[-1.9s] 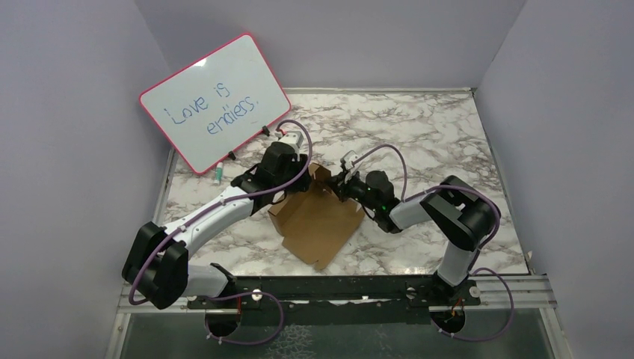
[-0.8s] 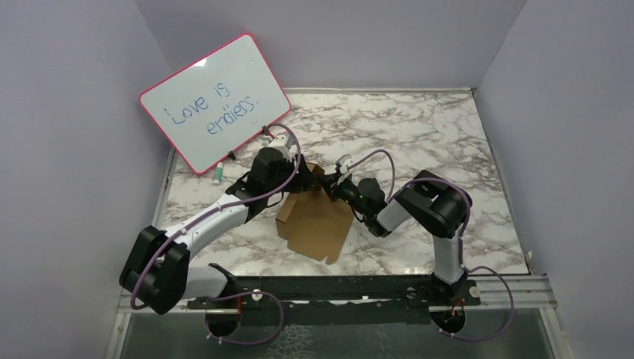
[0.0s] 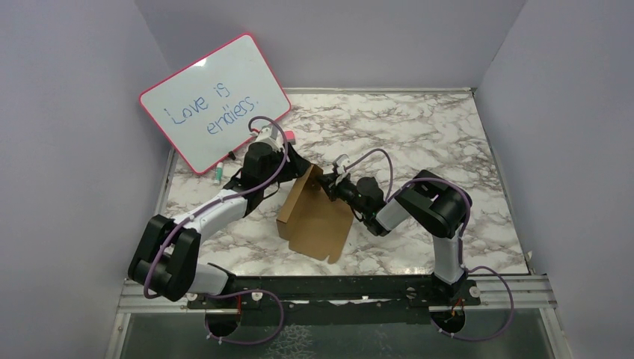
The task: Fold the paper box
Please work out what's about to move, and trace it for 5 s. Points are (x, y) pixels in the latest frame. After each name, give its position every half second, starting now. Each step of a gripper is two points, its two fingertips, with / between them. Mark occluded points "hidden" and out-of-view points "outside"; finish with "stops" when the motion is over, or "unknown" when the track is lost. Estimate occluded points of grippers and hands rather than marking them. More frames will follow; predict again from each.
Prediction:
brown cardboard box: (315, 214) (315, 214) (314, 214) (311, 215) (305, 216) (302, 217) (302, 217) (303, 218) (311, 219) (309, 215) (311, 210)
robot's left gripper: (296, 165)/(309, 162) (300, 163)/(310, 161) (300, 162)/(309, 160) (301, 162)/(310, 160) (303, 162)/(311, 161) (305, 164)/(313, 163) (307, 165)/(315, 165) (309, 166)/(317, 166) (313, 170)/(321, 169) (315, 168)/(322, 167) (309, 170)/(319, 168)
robot's right gripper: (315, 177)/(316, 176) (314, 177)/(315, 176) (314, 182)/(317, 179) (331, 166)/(337, 161) (319, 177)/(325, 168) (314, 183)/(318, 173) (310, 184)/(313, 177) (311, 179)/(312, 176) (313, 180)/(314, 179) (315, 176)/(315, 176) (322, 170)/(323, 170)

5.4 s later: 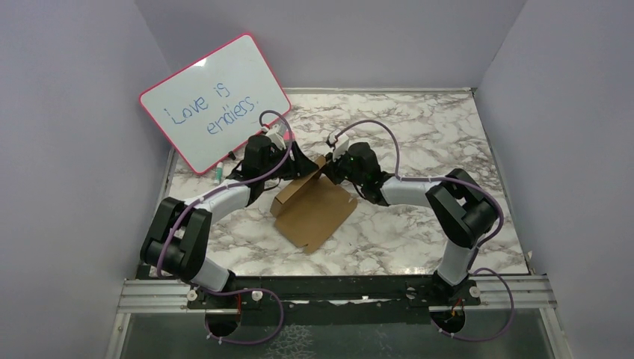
brown cardboard box: (313, 205) (313, 200) (313, 196) (314, 192) (316, 195) (318, 198) (319, 201) (320, 203) (322, 206) (318, 197) (315, 192)
robot's left gripper: (307, 168)/(318, 166) (295, 163)/(310, 163) (302, 161)/(313, 161) (304, 161)/(314, 160) (306, 162)/(315, 161) (306, 165)/(316, 163) (295, 158)/(310, 156) (297, 162)/(317, 167) (293, 164)/(308, 170) (284, 166)/(291, 168) (274, 170)/(281, 171)
robot's right gripper: (322, 167)/(323, 166) (320, 161)/(321, 160) (319, 157)/(321, 156) (320, 155)/(322, 154) (324, 155)/(325, 154) (322, 158)/(327, 156) (329, 165)/(345, 158) (345, 172)/(370, 168) (363, 177)/(390, 179) (356, 175)/(383, 175) (333, 172)/(358, 171)

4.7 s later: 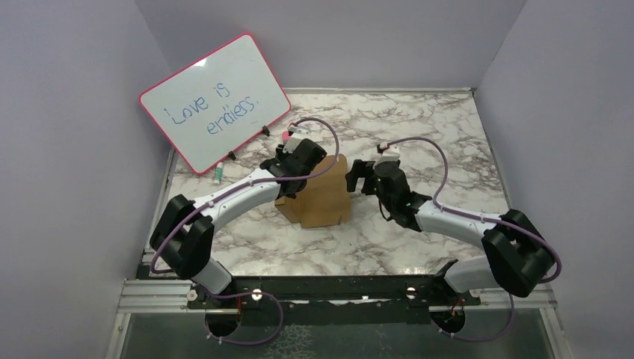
brown cardboard box: (316, 193) (315, 192) (315, 184) (319, 171) stops
robot's left gripper: (276, 169)/(283, 171) (272, 173)/(279, 174) (266, 169)/(285, 169) (250, 157)/(281, 160) (245, 145)/(271, 153) (258, 136)/(278, 150) (272, 136)/(280, 148) (282, 138)/(287, 147) (288, 144)/(290, 149) (289, 147)/(290, 150) (288, 151)/(288, 153)
robot's right gripper: (348, 174)/(374, 174) (333, 174)/(350, 174) (337, 163)/(337, 163) (324, 143)/(324, 143) (315, 150)/(316, 144) (338, 158)/(343, 134) (362, 158)/(369, 140) (359, 154)/(361, 147) (359, 150)/(359, 150) stops

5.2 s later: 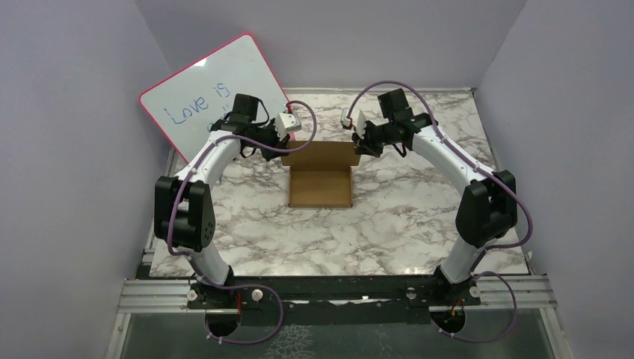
robot's left gripper: (289, 152)/(289, 153) (289, 154)/(289, 154) (290, 150)/(290, 150) (294, 146)/(294, 146) (294, 142)/(294, 142) (296, 147)/(296, 147) (298, 151)/(298, 151) (299, 155)/(300, 155) (300, 165)/(301, 165) (300, 181)/(302, 181) (294, 191)/(304, 190)
robot's right gripper: (357, 152)/(357, 151) (356, 151)/(356, 151) (357, 149)/(357, 148) (357, 142)/(357, 142) (354, 141)/(354, 142) (355, 145)/(355, 145) (356, 153)/(356, 154) (357, 156)/(357, 156) (358, 165)/(359, 165) (359, 179)/(361, 180) (356, 183)/(369, 186)

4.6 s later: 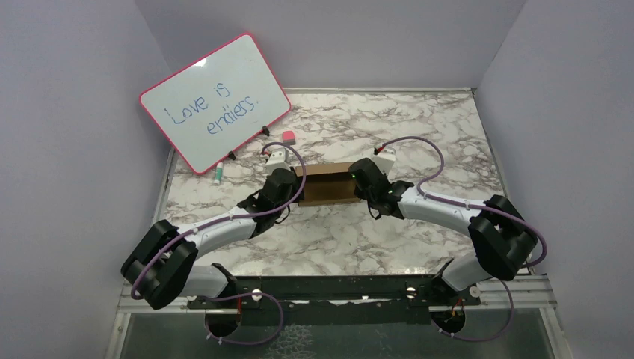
robot's left gripper: (299, 184)/(302, 183) (289, 191)/(304, 190) (270, 172)/(295, 170) (281, 170)/(299, 168) (285, 191)/(300, 188) (289, 196)/(301, 194) (292, 196)/(300, 195) (290, 198)/(298, 197) (293, 197)/(299, 196) (280, 194)/(291, 192) (252, 169)/(279, 166)
robot's right gripper: (360, 184)/(363, 185) (354, 182)/(376, 185) (362, 158)/(390, 159) (355, 164)/(378, 165) (356, 185)/(375, 185) (356, 192)/(371, 192) (354, 191)/(366, 191) (353, 192)/(362, 192) (353, 192)/(360, 192) (349, 197)/(360, 196) (341, 195)/(358, 185)

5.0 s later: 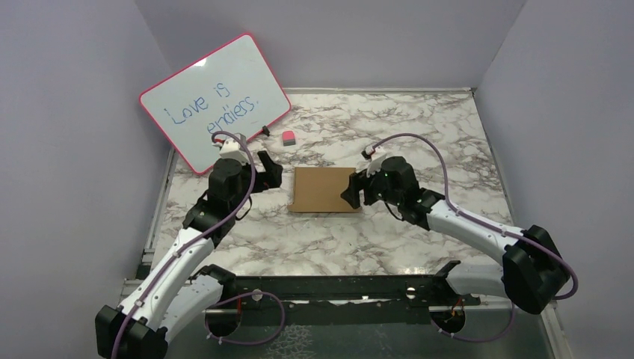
brown cardboard box: (325, 189) (325, 189) (323, 188) (317, 186) (310, 183) (313, 186) stops
robot's left gripper: (253, 170)/(280, 166) (228, 171)/(259, 169) (214, 174)/(246, 171) (217, 175)/(248, 172) (222, 175)/(253, 174) (216, 166)/(248, 164) (216, 171)/(247, 168) (229, 172)/(258, 174) (236, 172)/(264, 176) (240, 171)/(268, 177) (246, 173)/(271, 179)
robot's right gripper: (342, 194)/(359, 185) (322, 216)/(334, 196) (325, 212)/(330, 195) (330, 201)/(332, 196) (326, 193)/(326, 193) (315, 188)/(315, 187) (328, 196)/(328, 195) (326, 194)/(327, 189) (324, 181)/(324, 180) (321, 181)/(321, 179) (320, 179)/(321, 169)

